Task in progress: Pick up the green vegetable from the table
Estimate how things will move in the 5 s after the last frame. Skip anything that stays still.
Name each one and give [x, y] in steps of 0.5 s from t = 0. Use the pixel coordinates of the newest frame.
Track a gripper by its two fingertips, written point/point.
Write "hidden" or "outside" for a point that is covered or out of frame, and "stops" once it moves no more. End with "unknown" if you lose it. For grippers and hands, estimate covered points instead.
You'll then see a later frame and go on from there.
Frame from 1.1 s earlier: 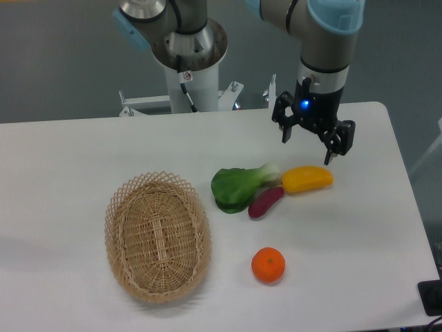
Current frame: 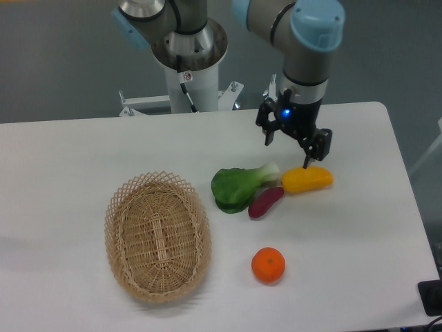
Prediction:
green bok choy: [241, 187] [241, 187] [241, 187] [241, 187] [241, 187] [241, 187] [242, 189] [244, 190] [244, 193] [242, 196] [242, 205]
gripper: [309, 164]/[273, 144] [276, 163]/[247, 141] [268, 162]/[248, 135] [272, 172]/[253, 146] [273, 179]/[254, 153] [271, 182]/[253, 157] [270, 183]/[257, 165] [270, 180]/[262, 169] [276, 175]/[269, 166] [272, 184]/[264, 176] [269, 197]/[258, 190]

